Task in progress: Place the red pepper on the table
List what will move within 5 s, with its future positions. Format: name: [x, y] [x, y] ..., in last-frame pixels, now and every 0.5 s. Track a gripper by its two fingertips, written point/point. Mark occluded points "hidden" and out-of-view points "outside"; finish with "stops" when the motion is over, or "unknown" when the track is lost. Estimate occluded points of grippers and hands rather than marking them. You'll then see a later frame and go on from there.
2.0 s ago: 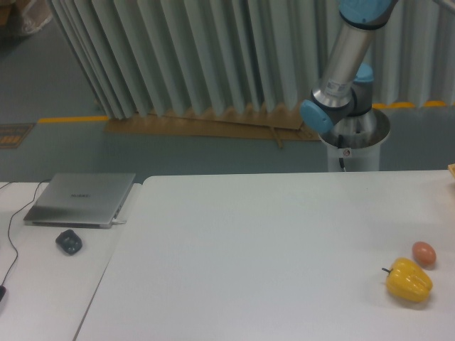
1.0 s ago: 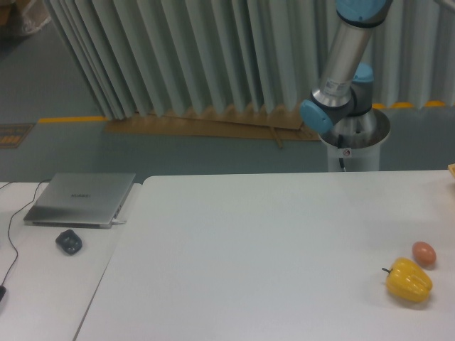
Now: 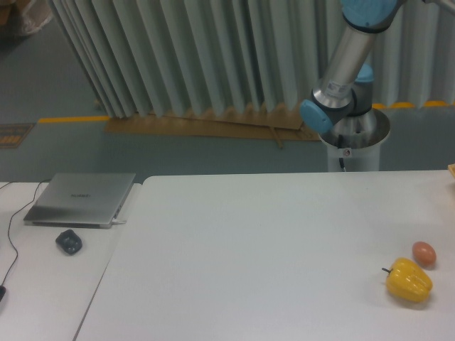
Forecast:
red pepper: hidden hidden hidden hidden hidden hidden hidden hidden [443, 217] [413, 233] [394, 234]
gripper: outside outside outside outside outside outside outside outside outside/[447, 205] [412, 241]/[403, 225] [398, 249]/[388, 233]

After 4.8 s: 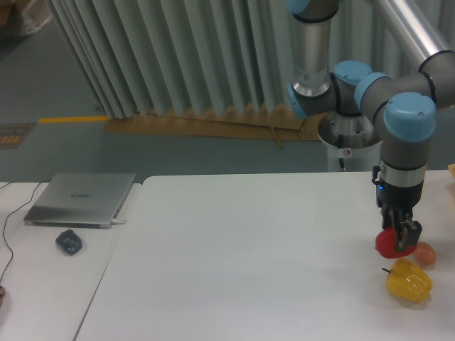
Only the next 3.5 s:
red pepper: [395, 243] [390, 217] [385, 217] [385, 231] [384, 238] [386, 238] [388, 237] [390, 236]
gripper: [397, 250]/[387, 234] [395, 220]/[386, 204] [388, 222]/[380, 206] [388, 238]/[379, 222] [386, 245]/[378, 228] [387, 247]/[377, 226] [393, 250]/[377, 218] [396, 249]/[380, 217]

